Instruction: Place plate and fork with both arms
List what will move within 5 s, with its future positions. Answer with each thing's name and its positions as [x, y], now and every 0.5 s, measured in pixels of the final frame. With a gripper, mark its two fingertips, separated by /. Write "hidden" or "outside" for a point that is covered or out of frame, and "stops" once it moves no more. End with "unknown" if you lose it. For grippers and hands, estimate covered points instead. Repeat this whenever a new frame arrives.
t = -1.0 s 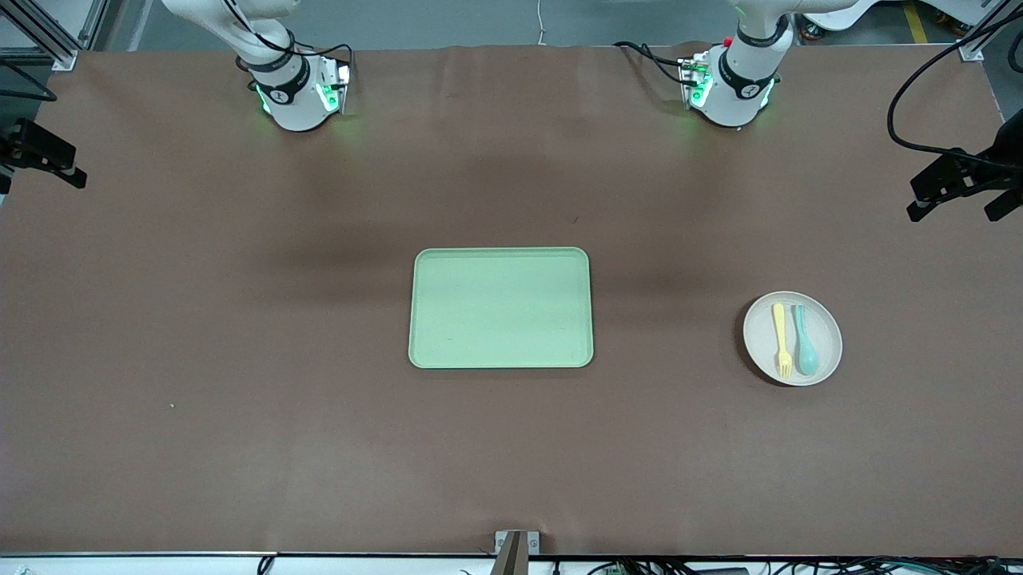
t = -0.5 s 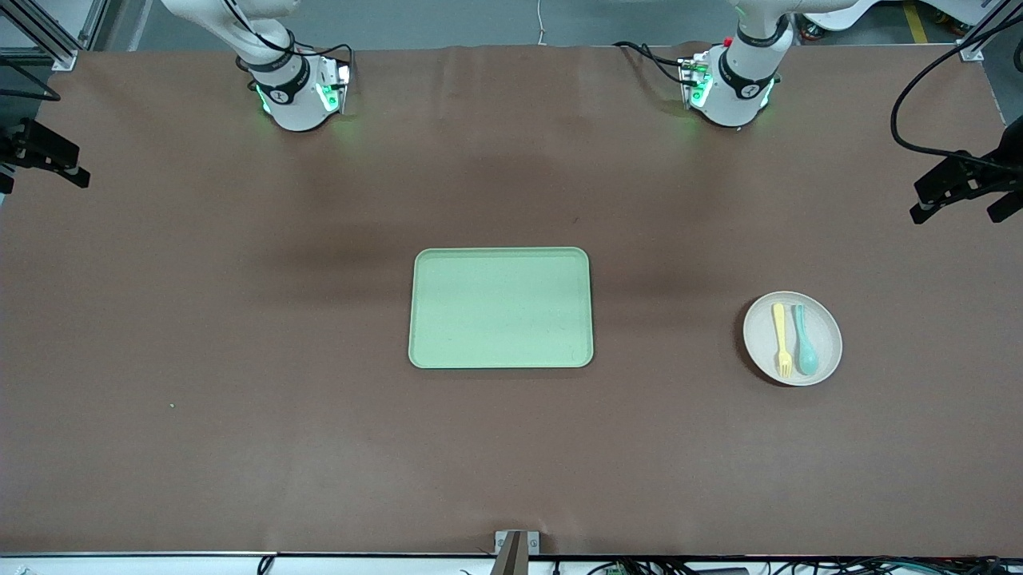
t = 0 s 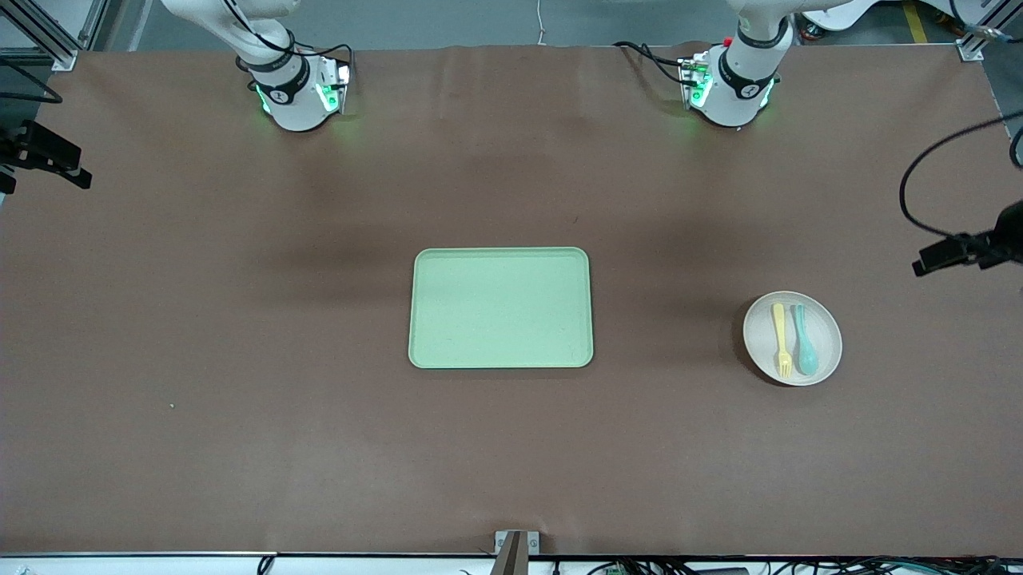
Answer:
round beige plate: [793, 339] [793, 339] [793, 339] [791, 340] [756, 346] [664, 349] [573, 336] [531, 323] stops
yellow fork: [782, 339] [782, 339] [782, 339] [781, 340] [748, 347] [654, 349] [564, 339] [523, 326] stops
teal spoon: [804, 340] [804, 340] [804, 340] [803, 342] [771, 348] [680, 350] [589, 337] [547, 321] [541, 315] stops
robot's left gripper: [918, 272]/[977, 266] [873, 331]/[914, 334] [823, 346]/[852, 349] [831, 344]/[836, 344] [817, 355]/[819, 356] [696, 351]/[698, 352] [598, 334]/[600, 334] [574, 317]/[576, 317] [565, 309]/[574, 310] [607, 349]/[640, 346] [715, 367]/[752, 361]
robot's right gripper: [16, 187]/[87, 182] [24, 189]/[94, 183] [38, 191]/[106, 186] [39, 191]/[108, 187] [76, 198]/[142, 192] [260, 243]/[316, 239] [406, 269]/[455, 269] [450, 288]/[495, 288] [479, 301]/[517, 301] [488, 308]/[515, 306] [494, 307]/[516, 306]

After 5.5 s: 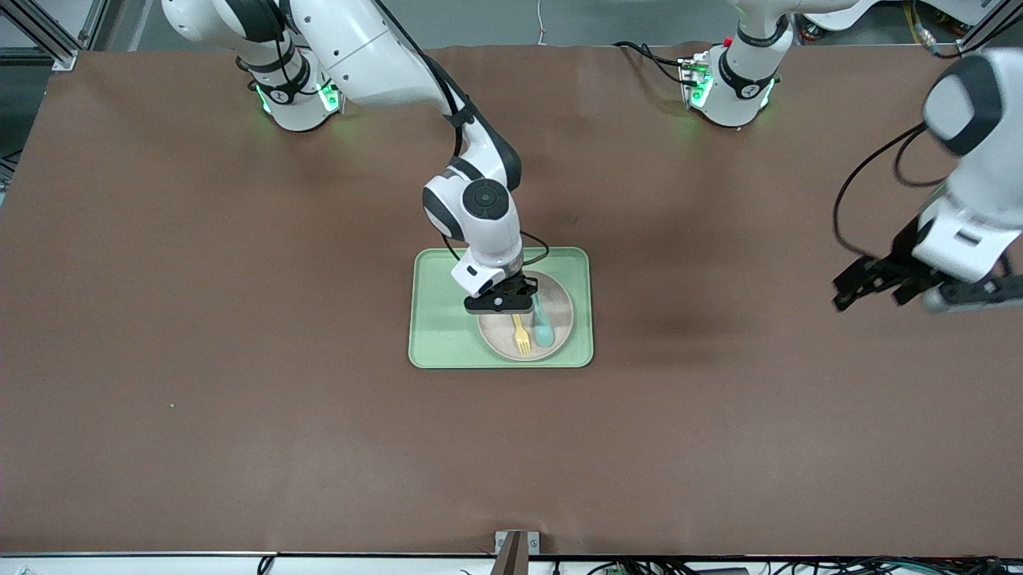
yellow fork: [519, 319] [520, 319] [518, 320] [509, 321] [502, 324] [483, 321] [463, 318] [443, 315] stops
teal spoon: [540, 315] [540, 315] [536, 318] [523, 328] stops
robot's left gripper: [840, 306]/[894, 301] [898, 224]/[964, 222] [906, 221]/[977, 221] [906, 224]/[978, 224] [908, 223]/[980, 223] [910, 223]/[982, 223] [910, 223]/[982, 223] [910, 223]/[983, 223] [910, 223]/[983, 223] [903, 223]/[975, 223] [891, 235]/[961, 235]
robot's right gripper: [509, 305]/[509, 305] [498, 304]/[514, 304] [492, 300]/[523, 300] [506, 298]/[516, 298] [499, 299]/[510, 299] [473, 287]/[485, 288] [434, 287]/[445, 289] [432, 283]/[453, 286] [402, 275]/[445, 283] [245, 235]/[299, 242] [96, 193]/[152, 191]

